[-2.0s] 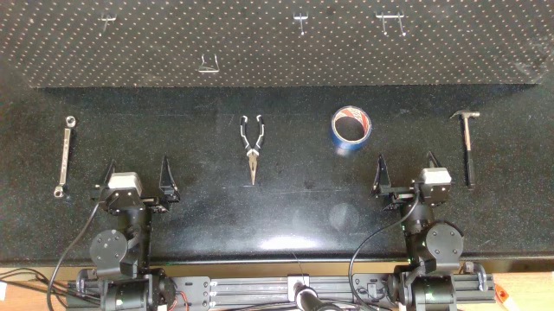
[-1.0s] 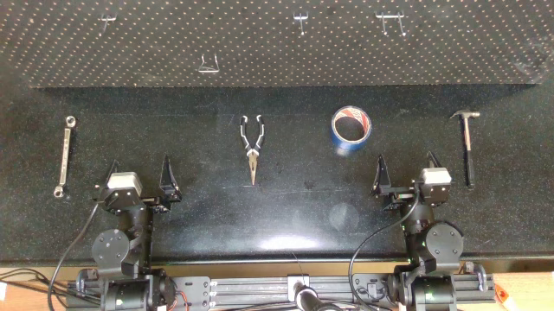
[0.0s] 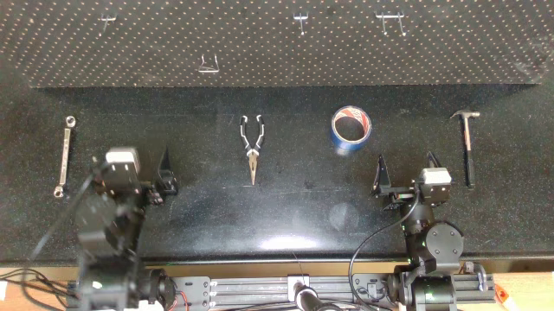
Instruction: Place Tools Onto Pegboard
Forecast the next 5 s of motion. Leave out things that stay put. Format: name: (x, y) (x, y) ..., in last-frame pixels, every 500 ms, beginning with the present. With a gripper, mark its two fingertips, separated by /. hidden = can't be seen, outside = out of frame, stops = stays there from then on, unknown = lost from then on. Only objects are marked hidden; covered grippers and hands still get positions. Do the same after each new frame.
robot's left gripper: (122, 145)/(170, 144) (38, 131)/(103, 126) outside/(28, 189) outside/(13, 197) outside/(46, 166) (23, 160)/(64, 161) (42, 144)/(81, 146) (41, 149)/(79, 146) (49, 145)/(87, 143) (57, 144)/(82, 144) (64, 145)/(75, 145)

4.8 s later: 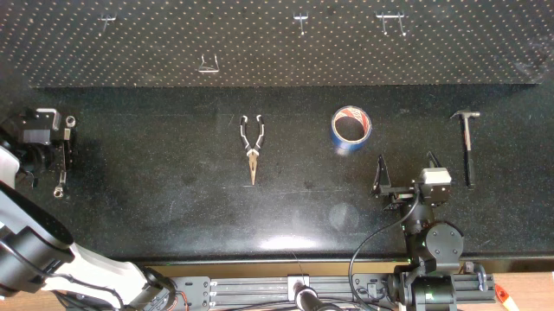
silver ring wrench: (65, 156) (65, 156) (64, 156) (64, 156) (64, 156) (38, 140) (17, 115) (47, 87) (80, 112) (84, 113) (90, 100)
robot's left gripper: (61, 145)/(78, 145) (66, 145)/(73, 145) (68, 145)/(71, 145) (68, 145)/(71, 145) (68, 145)/(70, 145) (63, 142)/(65, 142) (9, 100)/(12, 100) (54, 64)/(57, 65) (88, 104)/(90, 104) (94, 112)/(96, 112) (98, 92)/(101, 92)

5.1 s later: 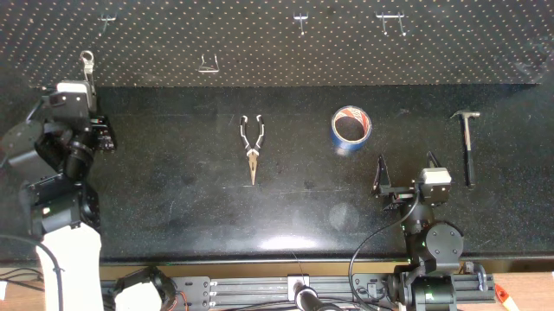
silver ring wrench: (92, 97) (96, 90) (100, 83) (102, 78) (101, 73) (101, 71) (102, 71) (103, 72) (116, 56) (119, 50) (120, 50)
robot's left gripper: (100, 88)/(102, 88) (102, 79)/(105, 79) (102, 73)/(104, 73) (120, 65)/(122, 66) (112, 62)/(114, 62) (108, 66)/(110, 66) (111, 69)/(113, 70) (111, 66)/(113, 66) (108, 64)/(118, 65) (88, 62)/(137, 66) (95, 73)/(146, 80)

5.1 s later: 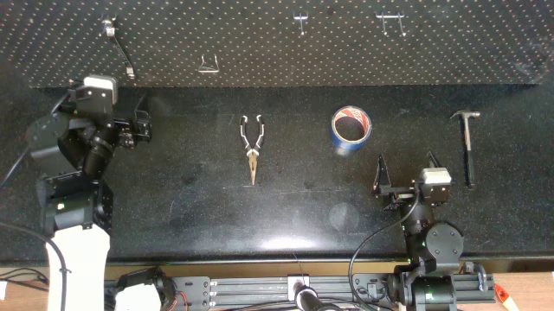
robot's left gripper: (101, 79)/(151, 87) (124, 81)/(172, 88) (205, 107)/(248, 106) (215, 154)/(259, 144) (235, 144)/(277, 144) (238, 129)/(278, 129) (239, 133)/(278, 132) (236, 130)/(275, 129) (239, 130)/(277, 128) (238, 130)/(276, 126) (243, 131)/(281, 128)

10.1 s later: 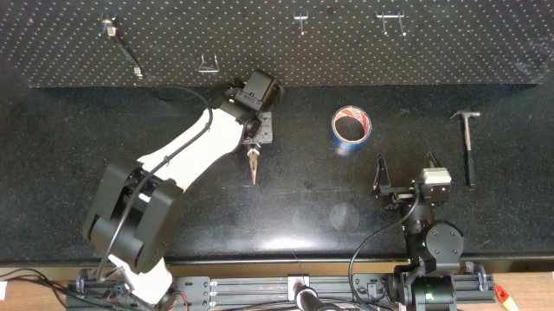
black and white needle-nose pliers: (254, 147) hidden hidden hidden hidden (186, 26) (193, 52) (190, 54) (190, 52) (191, 50) (196, 52)
robot's left gripper: (250, 126)/(271, 125) (244, 113)/(267, 112) (223, 100)/(249, 101) (171, 41)/(201, 44) outside outside (188, 24)/(217, 27) (183, 28)/(211, 30) (183, 27)/(211, 28) (183, 23)/(211, 23) (189, 27)/(216, 27)

